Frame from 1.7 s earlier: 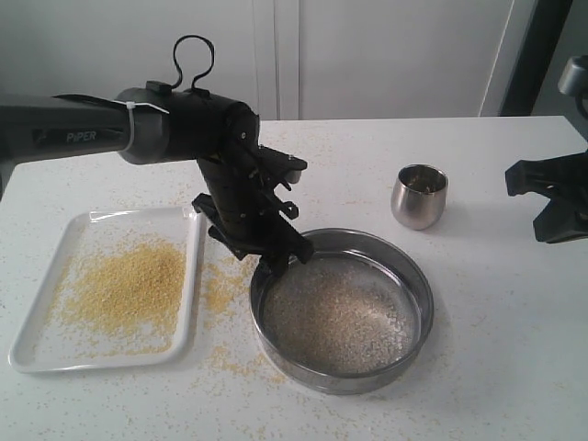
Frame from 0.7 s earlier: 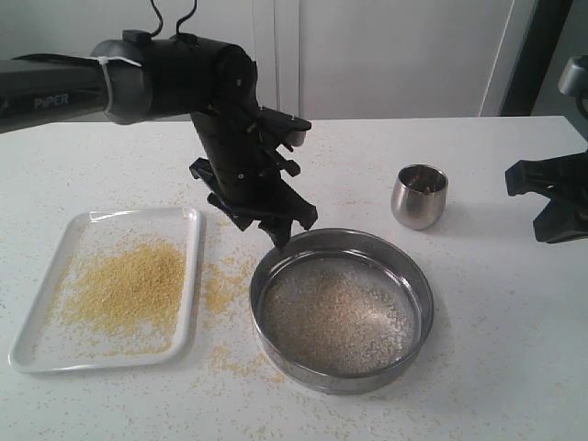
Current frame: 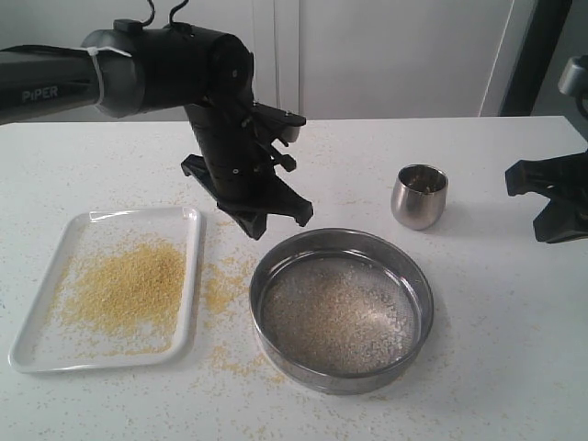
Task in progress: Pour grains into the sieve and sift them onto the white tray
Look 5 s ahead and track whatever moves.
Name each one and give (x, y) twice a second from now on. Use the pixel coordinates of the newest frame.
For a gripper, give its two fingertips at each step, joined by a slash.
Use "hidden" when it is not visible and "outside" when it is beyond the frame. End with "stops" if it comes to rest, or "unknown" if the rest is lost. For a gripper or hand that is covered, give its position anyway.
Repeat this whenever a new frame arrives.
robot's left gripper: (264, 228)/(267, 229) (179, 211)/(183, 211) (53, 206)/(57, 206) (21, 208)/(25, 207) outside outside outside outside outside outside outside

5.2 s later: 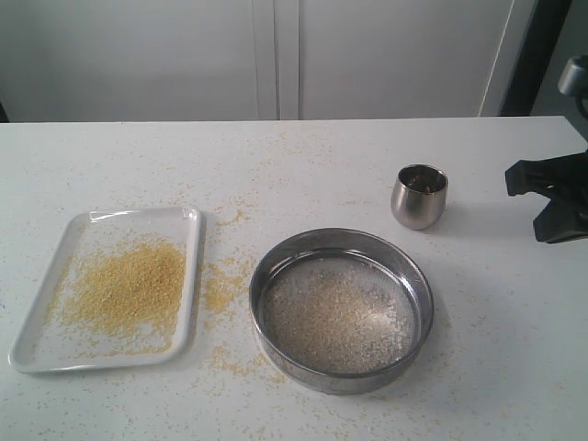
robot's right gripper: (541, 231)/(541, 231) (541, 231)/(541, 231) (541, 231)/(541, 231) (541, 231)/(541, 231) (552, 215)/(552, 215) outside outside outside outside outside outside

